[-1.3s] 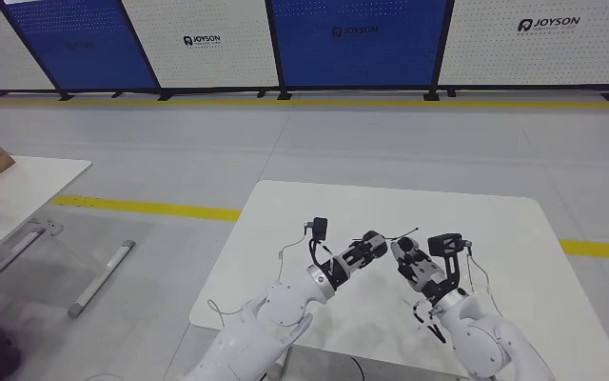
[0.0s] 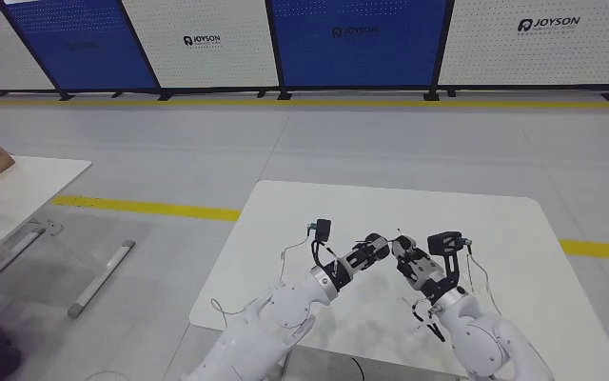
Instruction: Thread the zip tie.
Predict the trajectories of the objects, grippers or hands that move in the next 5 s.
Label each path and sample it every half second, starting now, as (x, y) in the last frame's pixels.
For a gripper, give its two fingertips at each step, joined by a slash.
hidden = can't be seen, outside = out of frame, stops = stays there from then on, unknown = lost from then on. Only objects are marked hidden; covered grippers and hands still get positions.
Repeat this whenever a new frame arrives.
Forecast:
black zip tie: (383, 240) (386, 240) (384, 240) (382, 241) (382, 241) (383, 242) (385, 243) (386, 244) (383, 243) (382, 241) (370, 236)
robot's left gripper: (388, 237)/(388, 237) (389, 236)/(390, 236) (387, 236)/(387, 236) (387, 239)/(387, 238) (385, 237)/(385, 237) (387, 239)/(388, 239) (388, 240)/(388, 240) (389, 238)/(390, 238) (390, 237)/(390, 237) (393, 234)/(393, 234) (392, 225)/(393, 225)
robot's right gripper: (390, 241)/(393, 240) (386, 245)/(387, 245) (383, 248)/(384, 247) (386, 245)/(395, 243) (383, 247)/(396, 243) (386, 245)/(393, 243) (389, 244)/(390, 244) (382, 251)/(382, 250) (383, 252)/(383, 252) (386, 251)/(386, 251) (405, 243)/(423, 239)

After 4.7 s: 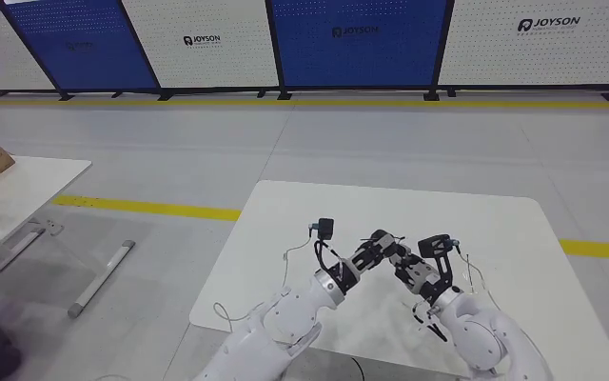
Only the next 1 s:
black zip tie: (383, 240) (362, 233) (340, 226)
robot's left gripper: (395, 233)/(395, 233) (387, 222)/(388, 222) (342, 214)/(342, 213)
robot's right gripper: (388, 250)/(388, 250) (438, 236)/(463, 235) (519, 224)/(518, 241)

